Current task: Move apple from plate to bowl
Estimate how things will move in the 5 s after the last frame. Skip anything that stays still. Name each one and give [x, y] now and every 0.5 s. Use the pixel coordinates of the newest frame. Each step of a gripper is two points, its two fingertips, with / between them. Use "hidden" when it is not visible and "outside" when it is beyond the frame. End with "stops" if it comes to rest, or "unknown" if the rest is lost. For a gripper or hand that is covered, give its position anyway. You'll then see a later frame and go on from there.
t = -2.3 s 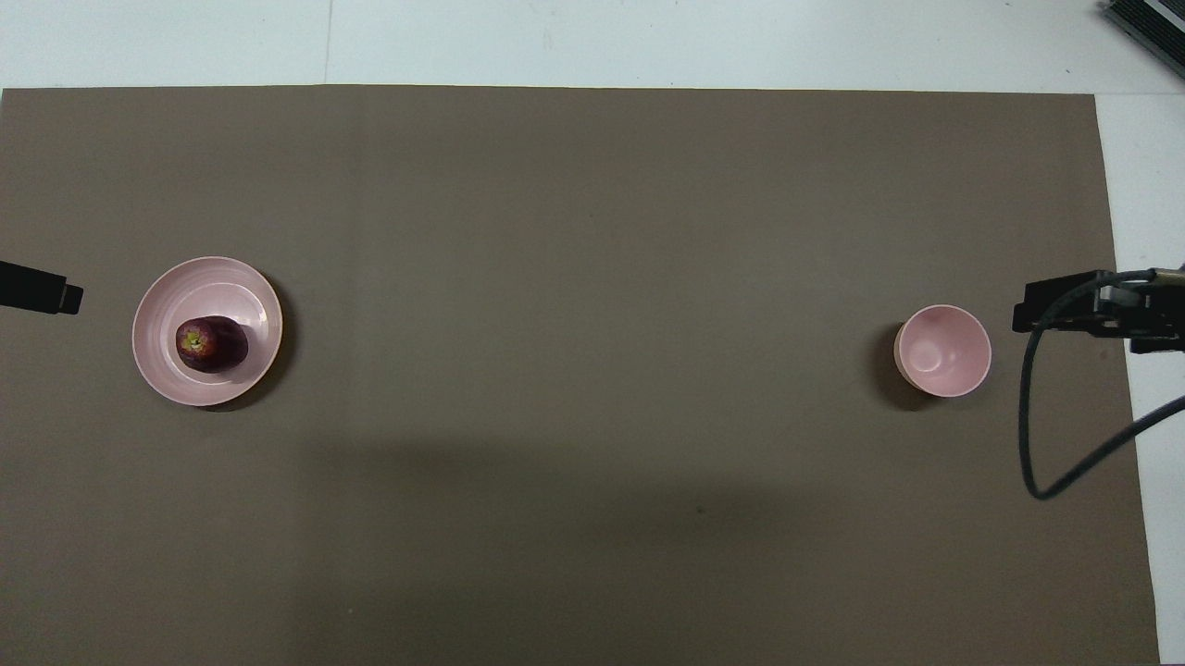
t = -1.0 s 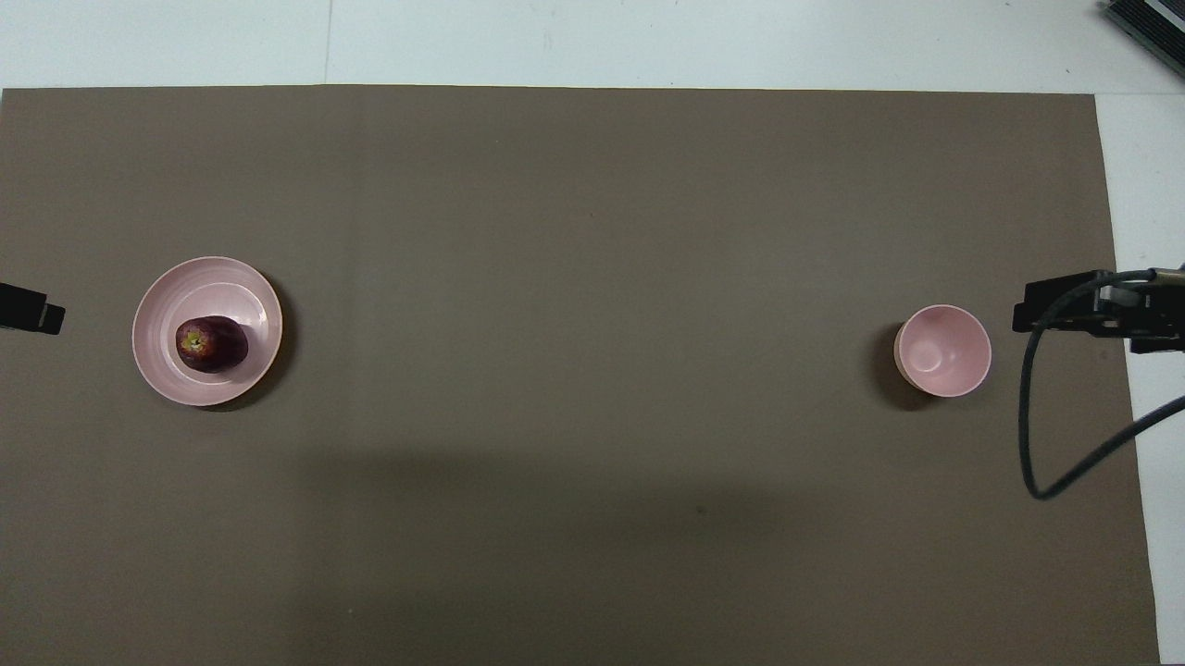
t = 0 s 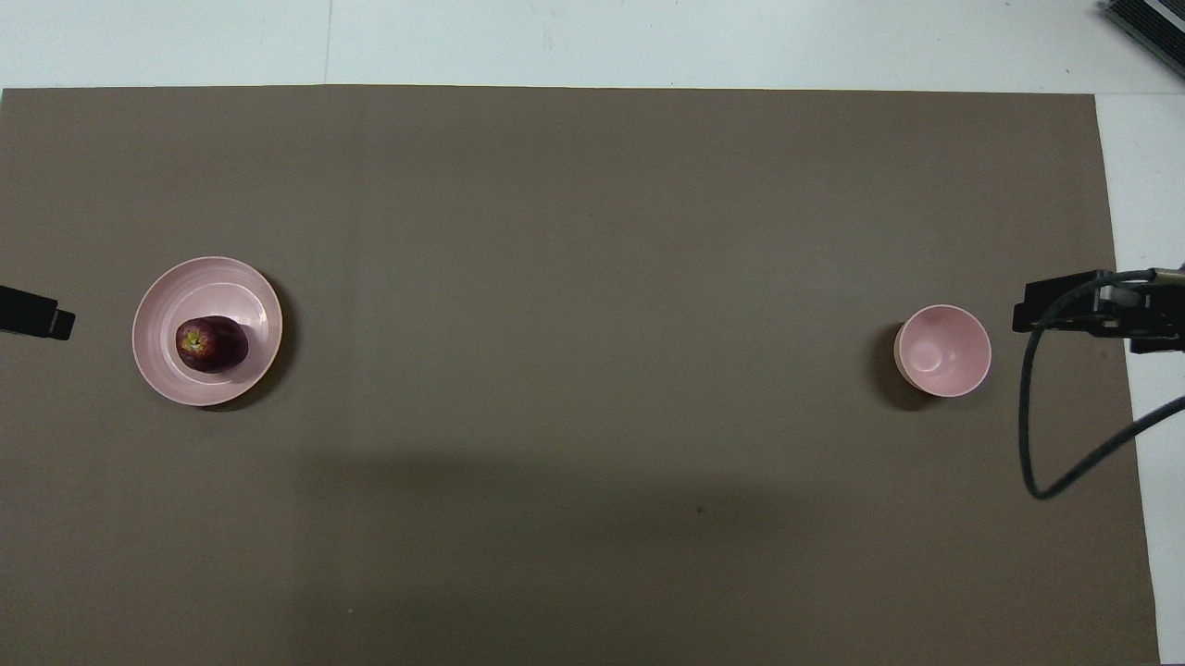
dark red apple: [211, 344] [211, 344] [211, 344] [211, 344] [211, 344] [211, 344] [211, 344] [207, 335] [205, 301] [280, 276] [367, 255]
robot's left gripper: [57, 324]/outside [51, 308]/outside [101, 289]/[3, 274] [137, 288]/[50, 273] [207, 307]/[133, 295] [238, 332]/[170, 321] [238, 337]/[180, 328] [227, 331]/[180, 319] [216, 294]/[165, 279] [294, 268]/[248, 261] [380, 237]/[345, 244]

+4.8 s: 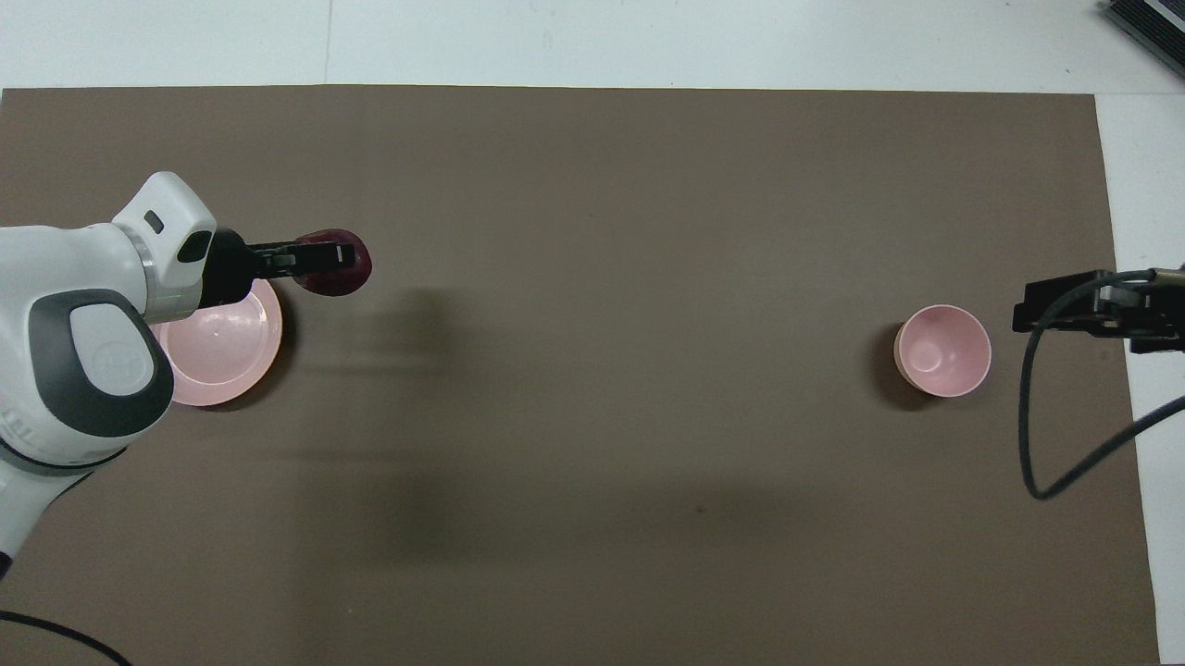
dark red apple: [331, 263] [419, 245] [453, 232] [474, 236] [508, 251] [541, 267] [564, 270] [570, 272] [590, 282] [602, 277] [653, 273]
robot's left gripper: [345, 249]/[307, 252] [431, 225]/[400, 237] [460, 212]/[432, 226] [491, 219]/[462, 231] [522, 233]/[491, 243] [554, 250]/[521, 257] [577, 253]/[540, 259] [585, 257]/[546, 260] [610, 267]/[569, 271] [614, 260]/[570, 266] [602, 251]/[539, 255]
robot's right gripper: [1134, 339]/[1023, 319] [1134, 339]/[1023, 319] [1134, 339]/[1023, 319] [1145, 339]/[1034, 317] [1010, 303]/[926, 270] [736, 285]/[696, 213] [656, 296]/[643, 210] [624, 316]/[611, 230] [598, 324]/[585, 244] [600, 315]/[588, 246] [647, 303]/[632, 239]

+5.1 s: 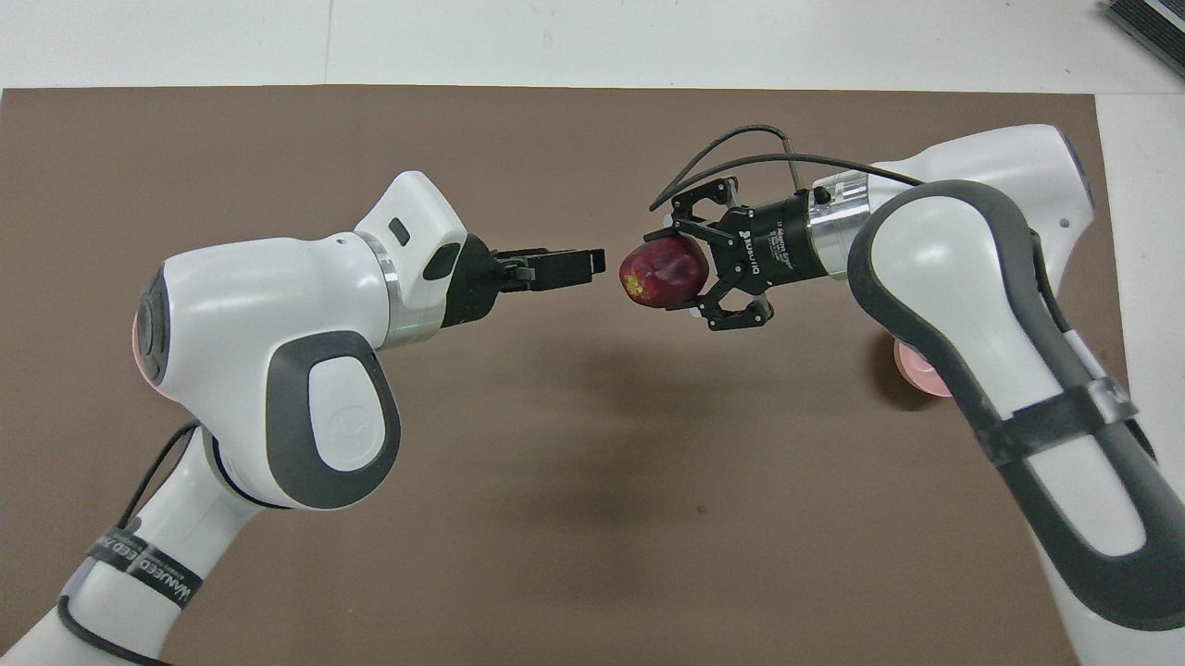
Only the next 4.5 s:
dark red apple: [663, 272] [801, 292] [938, 324] [946, 343] [942, 345] [935, 350] stops
robot's left gripper: [597, 255]/[533, 256] [497, 281]/[431, 266] [413, 332]/[344, 307] [324, 314]/[248, 295] [256, 289]/[169, 270] [148, 304]/[41, 285] [94, 323]/outside [90, 325]/outside [90, 325]/outside [79, 324]/outside
robot's right gripper: [664, 302]/[647, 241] [814, 300]/[769, 271] [956, 320]/[906, 309] [970, 341]/[918, 334] [968, 340]/[916, 335] [977, 333]/[911, 325] [1021, 287]/[945, 275] [1120, 316]/[1021, 299] outside/[1086, 316] outside/[1077, 312]

